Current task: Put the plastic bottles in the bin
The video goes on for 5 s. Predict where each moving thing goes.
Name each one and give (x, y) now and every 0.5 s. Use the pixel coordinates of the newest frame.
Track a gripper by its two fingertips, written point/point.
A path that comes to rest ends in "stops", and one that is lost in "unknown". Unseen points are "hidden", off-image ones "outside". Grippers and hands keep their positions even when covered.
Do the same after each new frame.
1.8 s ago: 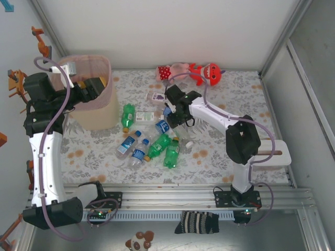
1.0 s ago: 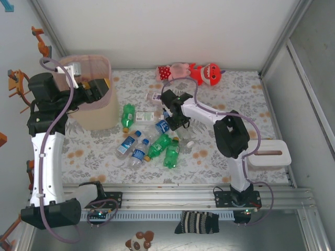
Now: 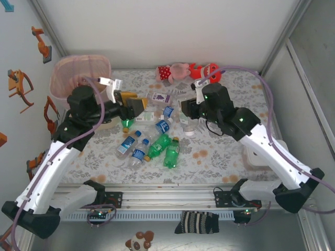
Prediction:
clear square bottle with pale label: (187, 116) (185, 112) (183, 107) (182, 106) (169, 98) (129, 73) (92, 61) (95, 78) (98, 86) (98, 90) (96, 91)
robot's left gripper: (137, 95)/(146, 101) (170, 109)/(180, 117) (179, 107)/(189, 115) (181, 108)/(190, 115) (171, 102)/(180, 108) (117, 70)/(129, 72) (85, 66)/(98, 66) (93, 88)/(104, 87) (98, 101)/(109, 99) (93, 96)/(107, 94) (88, 87)/(103, 85)
robot's right gripper: (183, 103)/(190, 101) (184, 96)/(191, 96) (184, 95)/(191, 95) (184, 95)/(191, 94) (189, 95)/(201, 95) (204, 99)/(217, 99) (209, 103)/(223, 103) (208, 106)/(222, 106) (208, 107)/(221, 107) (200, 107)/(213, 107) (182, 106)/(194, 103)

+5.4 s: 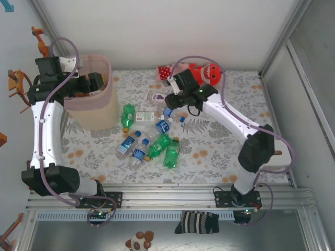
clear bottle with purple grape label: (160, 98) (160, 98) (160, 98) (164, 95) (173, 96) (180, 96) (184, 92) (185, 89) (181, 91) (180, 94) (179, 95)
robot's left gripper: (86, 82)/(102, 80) (88, 84)/(103, 82) (86, 83)/(101, 81) (85, 83)/(100, 81) (85, 84)/(100, 81) (87, 83)/(101, 81) (117, 87)/(129, 86) (149, 84)/(157, 93) (168, 87)/(170, 108) (180, 89)/(180, 111) (180, 91)/(181, 108)
robot's right gripper: (169, 101)/(179, 97) (157, 102)/(164, 94) (151, 98)/(159, 88) (155, 96)/(163, 87) (169, 101)/(178, 94) (180, 105)/(189, 100) (186, 102)/(196, 97) (182, 99)/(189, 91) (181, 104)/(181, 90) (179, 110)/(178, 94) (179, 111)/(178, 95)

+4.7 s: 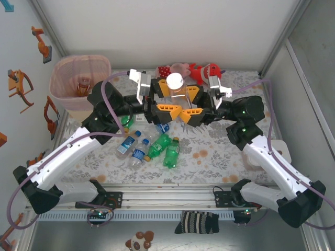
clear bottle with purple grape label: (179, 95) (178, 95) (168, 87) (115, 66) (91, 73) (76, 86) (76, 90) (75, 91) (74, 91) (74, 91) hidden
robot's left gripper: (180, 90)/(180, 110) (180, 92)/(181, 109) (166, 81)/(171, 96) (106, 57)/(121, 62) (72, 65)/(87, 66) (69, 80)/(82, 81) (72, 91)/(85, 91) (72, 87)/(88, 86) (76, 72)/(91, 69) (93, 80)/(102, 76) (98, 83)/(107, 81)
robot's right gripper: (179, 111)/(178, 95) (179, 112)/(178, 96) (184, 114)/(190, 99) (188, 118)/(197, 104) (190, 120)/(198, 106) (192, 122)/(200, 108) (193, 122)/(202, 109) (192, 120)/(201, 109) (184, 113)/(194, 108) (181, 121)/(190, 117) (182, 126)/(189, 119)

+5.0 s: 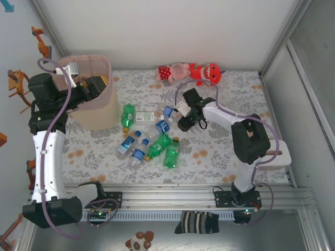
blue-label bottle with blue cap: (169, 112) (169, 112) (173, 108) (178, 97) (180, 84) (175, 82) (174, 82) (174, 82) (152, 79) (117, 73) (88, 69)
robot's left gripper: (98, 83)/(107, 81) (100, 84)/(108, 82) (101, 84)/(110, 82) (105, 81)/(113, 80) (129, 78)/(136, 79) (161, 80)/(170, 83) (173, 83)/(182, 86) (174, 83)/(180, 85) (165, 81)/(172, 83) (113, 62)/(121, 61) (82, 70)/(87, 63)
robot's right gripper: (182, 126)/(189, 119) (179, 123)/(184, 116) (181, 122)/(183, 118) (188, 111)/(191, 108) (185, 101)/(189, 98) (178, 102)/(182, 99) (176, 104)/(180, 100) (176, 103)/(180, 100) (175, 106)/(185, 98) (183, 108)/(193, 101) (182, 108)/(192, 101)

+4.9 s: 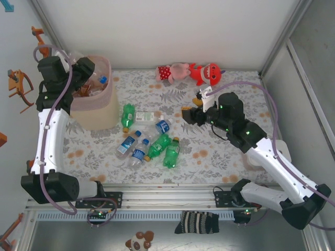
blue-label bottle with blue cap: (88, 68) (91, 73) (93, 78) stops
robot's left gripper: (85, 69)/(91, 63) (79, 76)/(81, 66) (85, 79)/(84, 63) (75, 70)/(76, 54) (76, 70)/(82, 58) (82, 89)/(90, 80) (84, 94)/(92, 84) stops
robot's right gripper: (182, 108)/(192, 101) (185, 110)/(195, 103) (187, 112)/(198, 105) (187, 112)/(197, 105) (176, 116)/(185, 112) (164, 118)/(174, 118) (169, 116)/(175, 121) (168, 113)/(171, 119) (169, 116)/(171, 122) (167, 117)/(170, 121) (167, 115)/(169, 118)

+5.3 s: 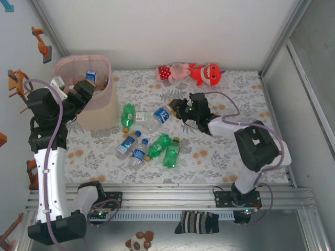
blue-label bottle with white cap: (159, 118) (167, 111) (174, 109) (177, 109) (178, 109) (154, 88) (119, 68) (93, 65) (98, 79) (103, 85) (103, 85)
robot's left gripper: (85, 94)/(93, 84) (114, 89)/(123, 88) (148, 99)/(156, 106) (168, 111)/(174, 120) (174, 117)/(177, 123) (166, 107)/(171, 113) (110, 74)/(119, 76) (93, 78)/(101, 77) (93, 91)/(104, 88) (89, 84)/(101, 82) (101, 80)/(112, 81)
robot's right gripper: (168, 104)/(170, 108) (173, 92)/(176, 95) (180, 88)/(184, 90) (182, 89)/(186, 90) (186, 88)/(190, 89) (192, 88)/(202, 90) (199, 89)/(209, 91) stops

